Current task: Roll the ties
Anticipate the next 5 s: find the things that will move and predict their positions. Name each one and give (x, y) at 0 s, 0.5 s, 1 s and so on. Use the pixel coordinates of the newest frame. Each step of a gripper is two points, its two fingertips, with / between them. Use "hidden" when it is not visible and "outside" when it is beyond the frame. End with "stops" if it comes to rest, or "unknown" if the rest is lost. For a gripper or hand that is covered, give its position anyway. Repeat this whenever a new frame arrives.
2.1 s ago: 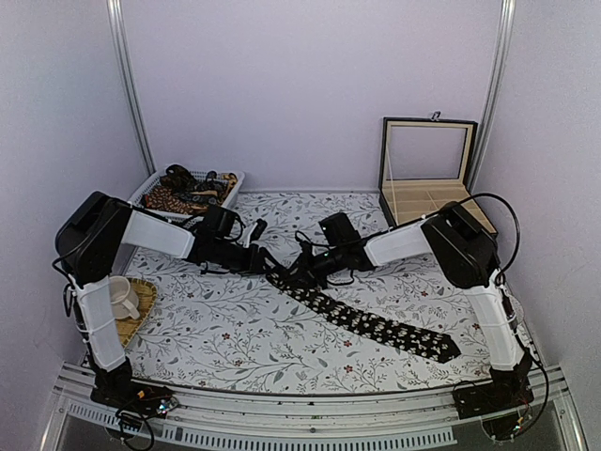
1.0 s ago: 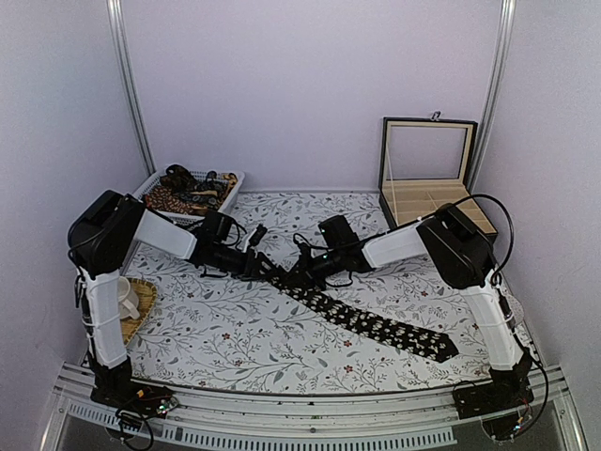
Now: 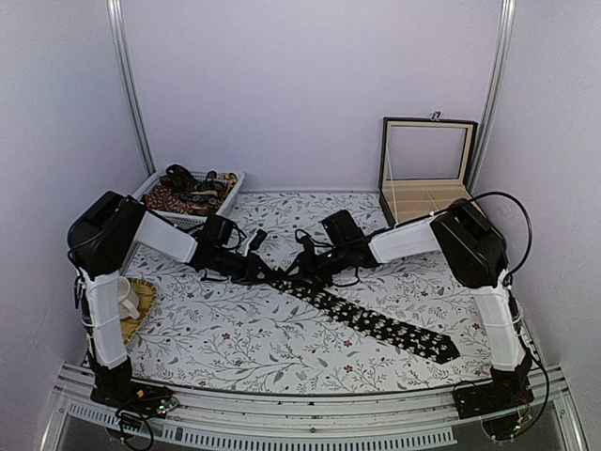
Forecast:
black floral tie: (366, 321) (365, 319) (361, 316) (364, 323) (367, 331) (367, 331) (368, 331) (369, 332) (369, 332) (368, 332) (373, 333)
robot's left gripper: (274, 280)/(276, 279) (274, 276)/(278, 277) (269, 271)/(274, 272) (275, 272)/(279, 275) (275, 275)/(279, 279) (276, 278)/(279, 281) (279, 279)/(283, 283) (282, 280)/(290, 289) (284, 282)/(298, 296) (279, 282)/(286, 290) (280, 283)/(283, 287)
robot's right gripper: (285, 277)/(294, 284) (314, 287)/(328, 287) (326, 294)/(336, 293) (326, 301)/(335, 300) (332, 300)/(341, 302) (338, 284)/(345, 291) (336, 297)/(340, 303) (336, 312)/(342, 318) (335, 312)/(341, 318) (337, 312)/(343, 317) (341, 313)/(346, 317)

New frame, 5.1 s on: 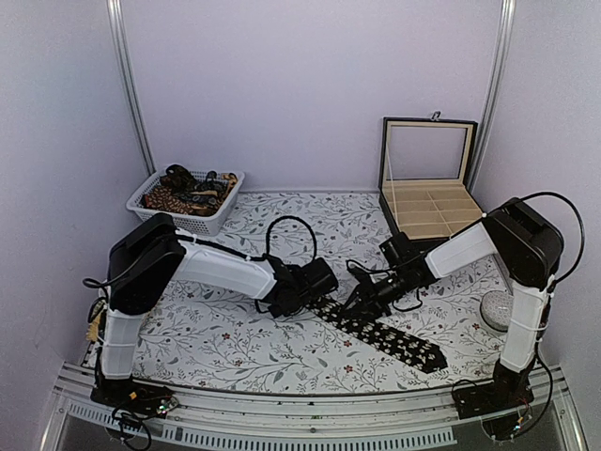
black floral tie: (374, 334) (377, 335) (377, 334) (375, 333) (369, 326) (368, 325) (368, 325) (368, 325) (367, 325) (365, 324) (362, 322)
robot's left gripper: (280, 284)/(283, 288) (281, 284)/(287, 296) (281, 278)/(291, 297) (283, 269)/(301, 298) (274, 250)/(305, 270) (263, 261)/(284, 264) (266, 273)/(283, 274) (272, 278)/(284, 278) (275, 277)/(287, 277) (271, 282)/(289, 281) (265, 252)/(283, 269)
robot's right gripper: (342, 313)/(347, 317) (343, 313)/(348, 317) (343, 312)/(348, 317) (345, 313)/(350, 318) (343, 287)/(354, 294) (308, 260)/(319, 267) (296, 270)/(305, 278) (290, 276)/(299, 282) (292, 282)/(298, 286) (294, 290)/(299, 293) (292, 289)/(296, 293)

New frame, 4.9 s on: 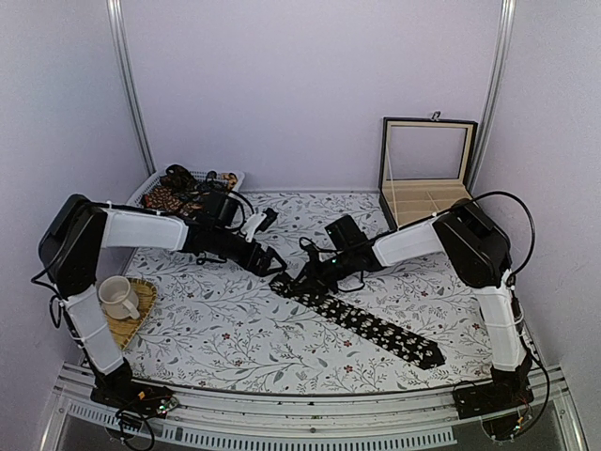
robot's left gripper: (265, 256)/(285, 268) (260, 252)/(266, 282) (270, 272)/(270, 299) (272, 281)/(273, 292) (275, 281)/(275, 288) (270, 275)/(274, 299) (273, 274)/(281, 285) (280, 280)/(286, 287) (284, 282)/(289, 287) stops
robot's right gripper: (292, 289)/(296, 292) (291, 289)/(295, 292) (291, 289)/(295, 292) (291, 289)/(295, 292) (291, 288)/(296, 292) (293, 288)/(297, 291) (293, 288)/(297, 291) (293, 288)/(297, 291) (293, 288)/(297, 291) (294, 287)/(298, 291) (311, 290)/(320, 294)

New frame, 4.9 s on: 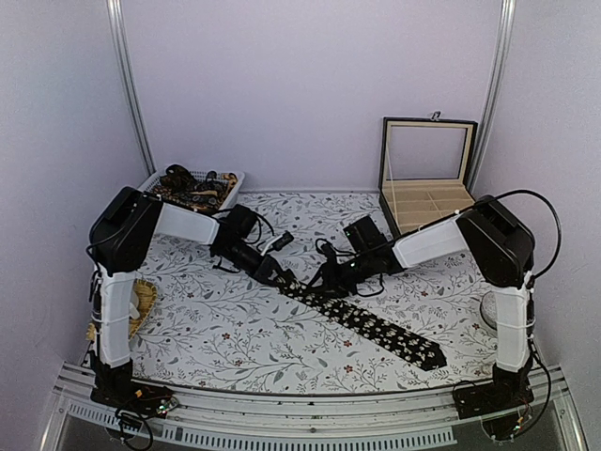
black floral tie: (363, 322) (363, 322) (364, 324) (361, 324) (359, 324) (358, 325) (360, 326) (366, 329) (369, 337) (372, 338) (374, 340)
robot's left gripper: (286, 285)/(288, 286) (282, 283)/(286, 283) (287, 276)/(292, 277) (286, 274)/(291, 277) (280, 276)/(285, 279) (278, 279)/(282, 283) (281, 281)/(285, 286) (285, 285)/(292, 292) (286, 286)/(297, 297) stops
robot's right gripper: (309, 290)/(318, 294) (317, 293)/(324, 296) (320, 295)/(328, 298) (333, 293)/(343, 297) (334, 293)/(345, 297) (336, 292)/(348, 296) (341, 289)/(352, 294) (343, 295)/(351, 300) (337, 310)/(343, 314) (342, 290)/(351, 293) (329, 308)/(335, 310)

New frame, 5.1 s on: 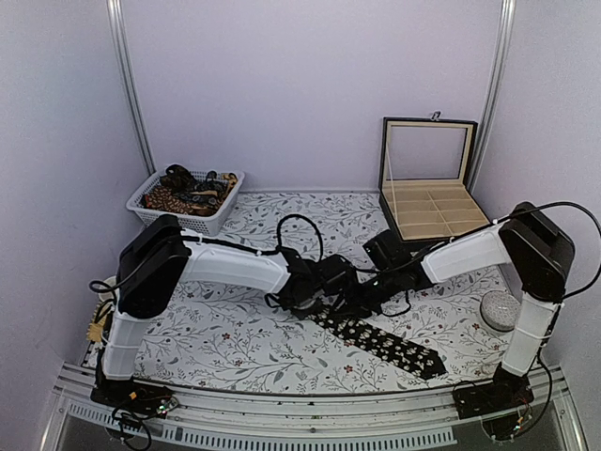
black floral tie: (375, 340) (378, 342) (378, 342) (377, 339) (379, 335) (378, 332) (377, 330) (375, 329) (362, 324) stops
robot's left gripper: (291, 293)/(297, 300) (290, 297)/(295, 305) (289, 294)/(295, 306) (289, 292)/(298, 310) (287, 296)/(293, 307) (277, 288)/(284, 304) (279, 284)/(288, 304) (283, 280)/(295, 301) (289, 262)/(317, 295) (245, 250)/(280, 261) (250, 266)/(276, 271)
robot's right gripper: (329, 314)/(335, 316) (329, 316)/(334, 318) (334, 314)/(339, 317) (335, 311)/(339, 314) (335, 307)/(340, 310) (336, 300)/(344, 304) (338, 299)/(346, 302) (338, 299)/(346, 302) (336, 296)/(345, 300) (305, 275)/(314, 280) (287, 278)/(299, 286)

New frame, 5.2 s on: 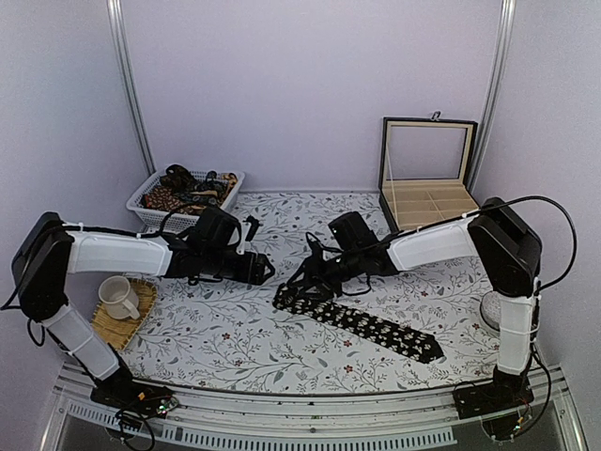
robot's left gripper: (251, 268)/(274, 272) (258, 283)/(276, 286) (267, 288)/(281, 290) (265, 257)/(291, 274) (279, 275)/(278, 308) (285, 284)/(277, 314) (290, 295)/(286, 310) (288, 291)/(284, 315) (276, 271)/(285, 287) (271, 295)/(283, 294) (278, 304)/(290, 300)
robot's right gripper: (287, 285)/(298, 294) (285, 289)/(296, 298) (287, 295)/(295, 301) (290, 302)/(297, 307) (293, 302)/(299, 306) (294, 301)/(300, 306) (296, 301)/(301, 305) (298, 298)/(304, 303) (296, 301)/(301, 304) stops

